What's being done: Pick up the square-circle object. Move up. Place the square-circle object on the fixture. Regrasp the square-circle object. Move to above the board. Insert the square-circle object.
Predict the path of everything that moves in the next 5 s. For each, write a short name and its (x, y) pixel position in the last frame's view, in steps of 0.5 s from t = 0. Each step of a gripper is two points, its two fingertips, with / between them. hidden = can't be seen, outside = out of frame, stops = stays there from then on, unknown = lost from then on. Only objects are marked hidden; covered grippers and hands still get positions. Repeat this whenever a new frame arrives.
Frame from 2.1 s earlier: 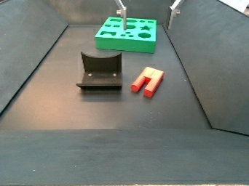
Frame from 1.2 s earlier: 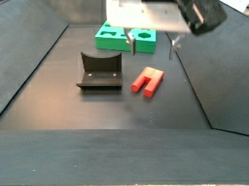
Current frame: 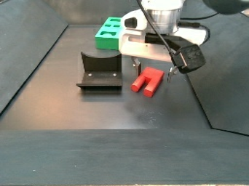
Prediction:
red square-circle peg: (149, 81) (149, 82) (152, 83) (152, 84) (152, 83) (153, 72) (155, 59) (154, 45) (150, 31) (146, 17) (130, 17)
gripper: (140, 75)/(166, 81) (141, 78)/(166, 83) (148, 79)/(159, 82) (147, 80)/(159, 82) (148, 80)/(160, 82) (149, 68)/(162, 70) (150, 56)/(163, 58) (153, 39)/(167, 42) (154, 21)/(169, 24) (136, 18)/(151, 19) (121, 17)/(135, 18)

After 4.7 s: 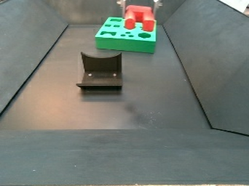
red square-circle peg: (140, 17) (124, 18) (112, 19) (102, 21) (100, 21) (103, 40) (102, 57) (101, 66) stops
gripper: (129, 17)/(144, 18) (116, 18)/(130, 19) (104, 19)/(119, 20) (95, 18)/(110, 19) (92, 16)/(107, 17) (95, 33)/(109, 33) (95, 56)/(107, 55) (94, 62)/(107, 62) (85, 56)/(113, 55) (82, 36)/(112, 36) (80, 13)/(112, 11)

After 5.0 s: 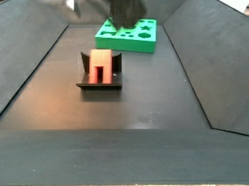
red square-circle peg: (101, 66) (101, 66) (101, 66) (101, 66) (101, 66) (101, 66) (101, 66) (101, 66) (101, 66) (101, 66) (100, 60)
gripper: (80, 13)/(112, 11) (82, 6)/(114, 3) (81, 8)/(114, 4) (81, 9)/(114, 5) (81, 7)/(115, 5) (81, 5)/(116, 3) (83, 15)/(117, 13) (87, 41)/(118, 39) (89, 58)/(117, 57) (88, 63)/(116, 61) (95, 62)/(108, 61)

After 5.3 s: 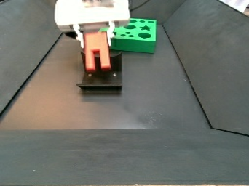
red square-circle peg: (97, 51) (88, 26) (79, 1) hidden hidden hidden hidden hidden (142, 0) (147, 7) (147, 10)
gripper: (91, 48)/(104, 47) (81, 22)/(96, 21) outside outside outside outside outside outside outside (143, 4)/(152, 5) (143, 6)/(151, 6)

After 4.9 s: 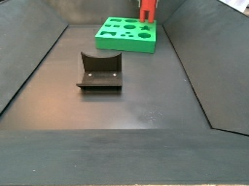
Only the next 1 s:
red square-circle peg: (147, 10) (147, 10) (150, 15)
gripper: (143, 6)/(151, 6) (142, 6)/(151, 7) (145, 13)/(154, 13)

